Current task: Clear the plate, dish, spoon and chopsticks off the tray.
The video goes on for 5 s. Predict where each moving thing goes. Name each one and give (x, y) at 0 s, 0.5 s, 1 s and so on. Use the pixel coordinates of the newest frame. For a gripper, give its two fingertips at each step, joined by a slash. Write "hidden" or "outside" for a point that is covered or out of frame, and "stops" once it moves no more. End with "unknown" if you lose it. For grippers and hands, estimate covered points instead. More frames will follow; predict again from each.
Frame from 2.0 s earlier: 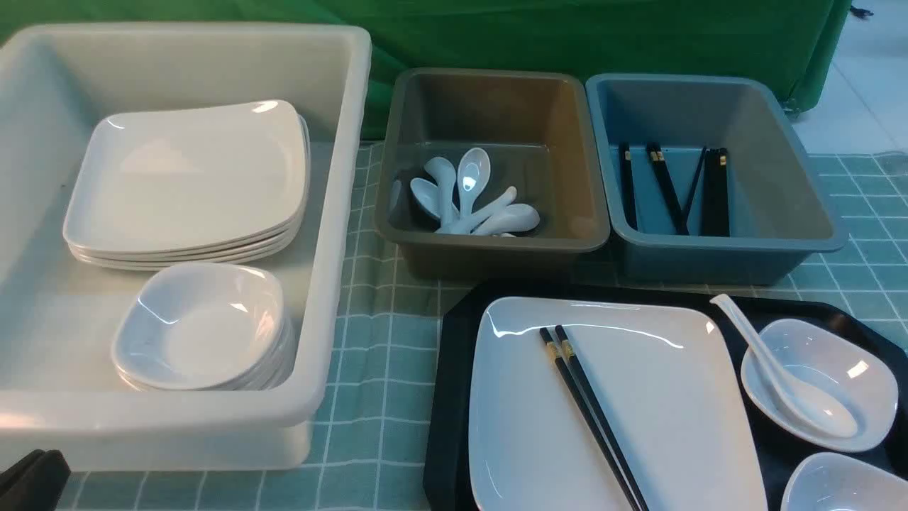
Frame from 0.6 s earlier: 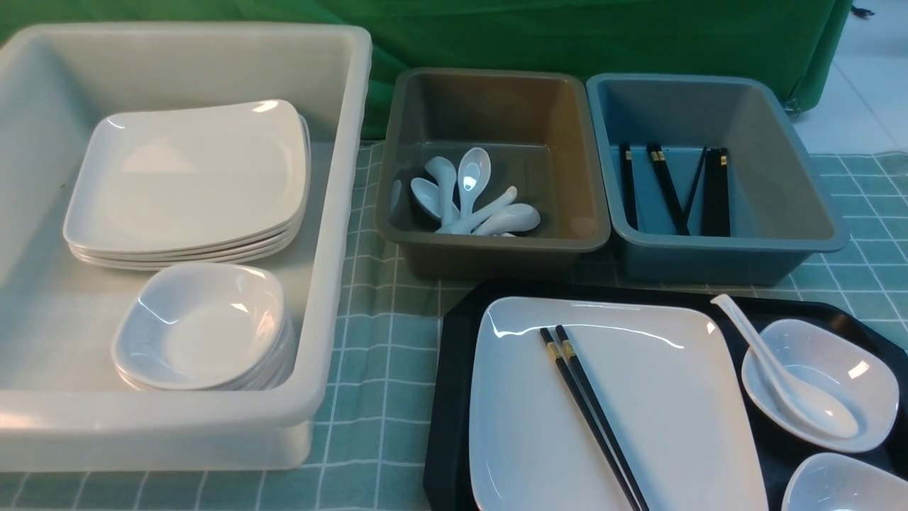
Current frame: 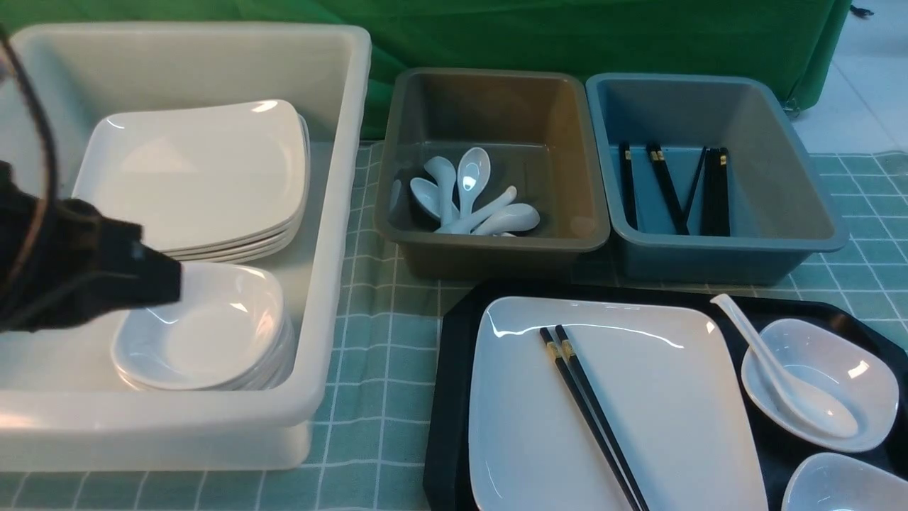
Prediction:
black chopstick with gold band: (592, 423) (592, 423) (606, 413) (621, 404) (718, 158) (672, 144) (635, 189) (623, 187) stops
black chopstick with gold band: (603, 422) (603, 422) (615, 413) (627, 404) (724, 158) (693, 143) (696, 190) stops
white soup spoon: (789, 378) (789, 378) (789, 378) (789, 378) (789, 378) (789, 378) (789, 378) (789, 378) (781, 356) (770, 328) (760, 301)
robot's left gripper: (169, 291)/(169, 291) (296, 392)/(296, 392) (294, 377)/(295, 377) (294, 376)/(295, 376) (314, 358)/(315, 358) (317, 376)/(319, 376) (331, 322)/(333, 322) (328, 309)/(329, 309) (326, 313)/(327, 314) (321, 314)/(322, 315) (301, 330)/(302, 330)
robot's right gripper: outside (661, 414)/(708, 390) (582, 470)/(633, 442) (602, 433)/(616, 426) (711, 130)/(726, 128) (679, 132)/(724, 129) (819, 233)/(825, 232) (717, 316)/(771, 297) (715, 323)/(728, 319) (755, 245)/(763, 243) (724, 251)/(731, 250)

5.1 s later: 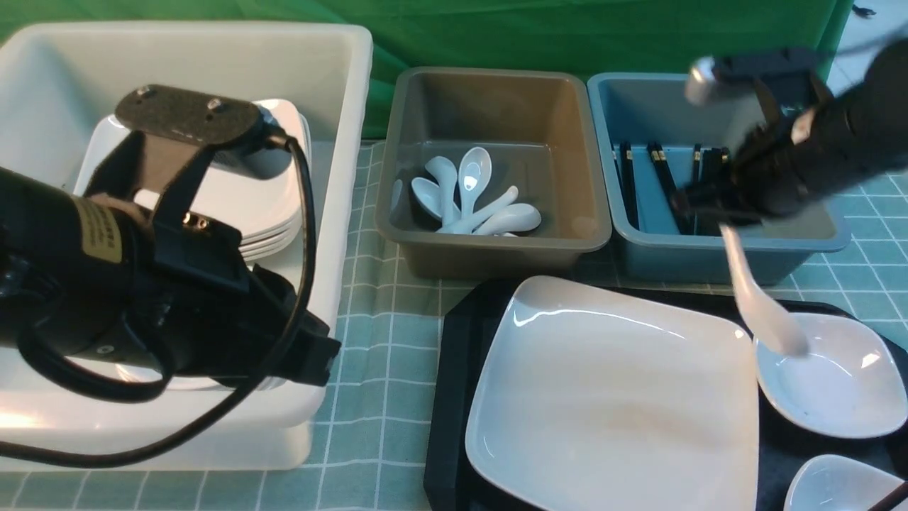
white soup spoon: (758, 295) (547, 176) (494, 171) (491, 176) (491, 176) (491, 176) (491, 176) (491, 176) hidden (491, 176) (491, 176)
small white dish: (854, 502) (854, 502) (854, 502) (854, 502) (854, 502) (846, 491) (760, 238) (368, 174) (194, 276) (192, 323) (194, 323)
robot's left gripper: (301, 330)/(302, 330) (285, 360)/(286, 360) (285, 368)/(286, 368) (288, 368)/(290, 368) (290, 362)/(291, 363) (271, 381)/(273, 381) (124, 330)/(126, 330) outside outside outside (114, 291)/(115, 291)
robot's right gripper: (696, 209)/(703, 207) (514, 84)/(532, 80) (657, 109)/(670, 104) (824, 463)/(860, 439) outside outside (731, 238)/(738, 234) (260, 138)/(267, 133) (150, 315)/(159, 300) (220, 272)/(263, 216) (831, 248)/(838, 243)

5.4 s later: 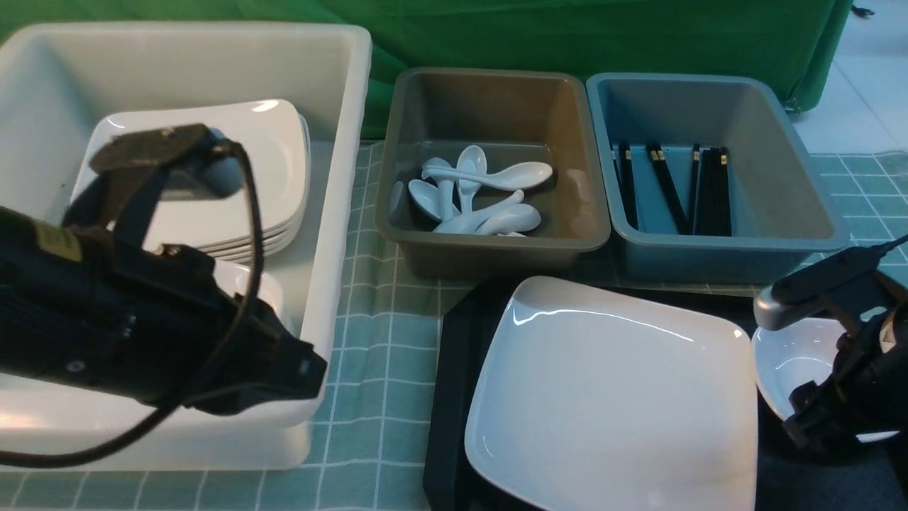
small white dish: (830, 378) (833, 378) (871, 386) (753, 162) (255, 133) (188, 274) (188, 319) (194, 318) (194, 318) (194, 318) hidden
large white square plate: (619, 406) (619, 406) (633, 403) (633, 403) (633, 403) (633, 403) (633, 403) (633, 403) (633, 403) (653, 433) (746, 449)
robot's left gripper: (304, 378)/(305, 379) (299, 385)/(300, 386) (292, 383)/(293, 383) (63, 317)/(64, 317) outside outside outside (99, 314)/(100, 314) (244, 372)/(245, 372) (242, 371)/(243, 371) (383, 397)/(384, 398)
robot's right gripper: (802, 440)/(858, 409) (789, 439)/(819, 418) (832, 397)/(839, 393) (693, 145)/(700, 141) (226, 159)/(232, 152) (153, 319)/(160, 306) (216, 312)/(256, 250) (803, 265)/(815, 261) (745, 435)/(806, 442) (775, 447)/(789, 448) (870, 459)/outside

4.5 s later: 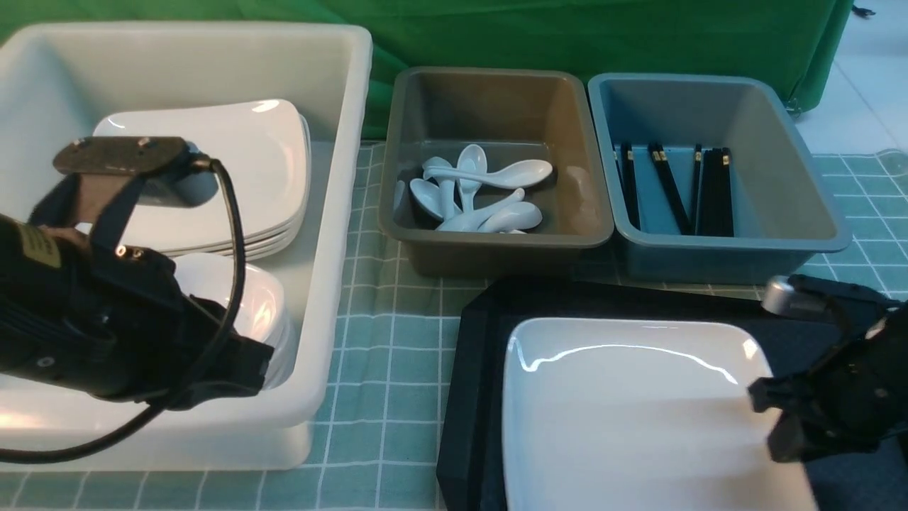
large white square plate: (653, 433) (746, 449) (747, 449) (748, 449) (749, 449) (754, 436) (731, 397) (741, 378) (718, 329) (529, 209) (340, 89)
robot's left gripper: (242, 371)/(243, 371) (383, 397)/(384, 398) (550, 327)/(561, 331) (571, 328)/(632, 348) (605, 371)/(650, 380) (625, 368)/(634, 369) (619, 288)/(621, 288) (640, 267)/(643, 266) (615, 214)/(618, 214) (482, 66)/(484, 65) outside
robot's right gripper: (775, 447)/(789, 448) (870, 459)/outside outside outside outside outside outside outside outside outside outside

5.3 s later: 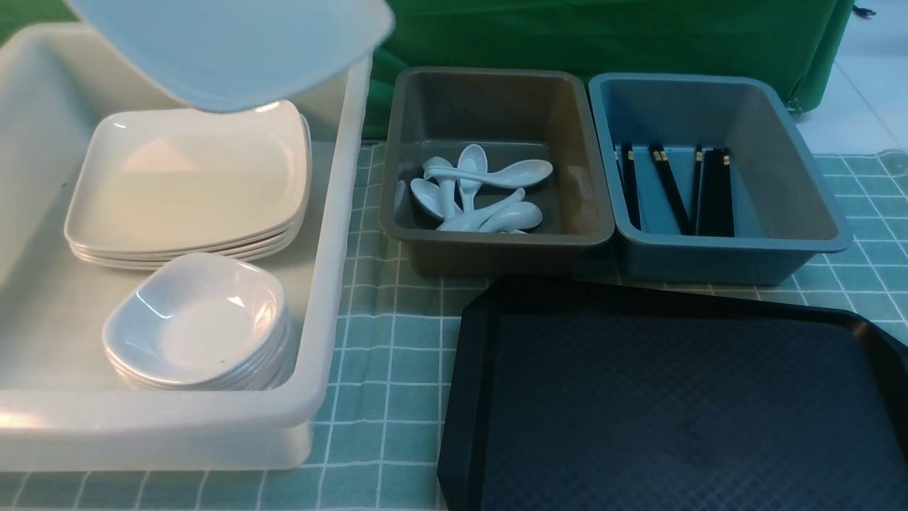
large white square plate: (227, 17) (180, 67) (147, 111) (169, 128) (180, 151) (194, 170) stops
robot's left gripper: outside outside (14, 90)/(17, 87) (44, 138)/(47, 135) (46, 196)/(88, 165) (54, 231)/(104, 198) (71, 58)/(71, 58) outside outside outside outside

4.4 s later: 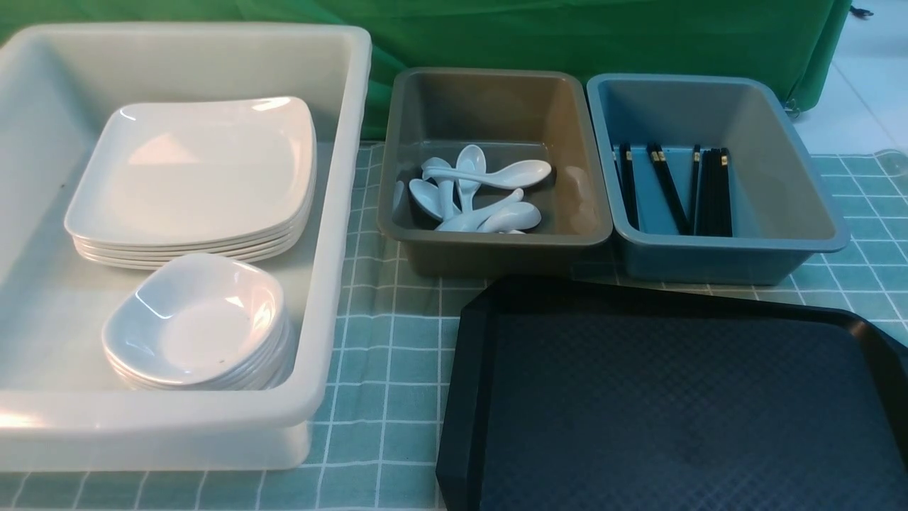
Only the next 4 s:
robot's left gripper: outside outside (24, 467)/(26, 467) (32, 468)/(35, 468) stops

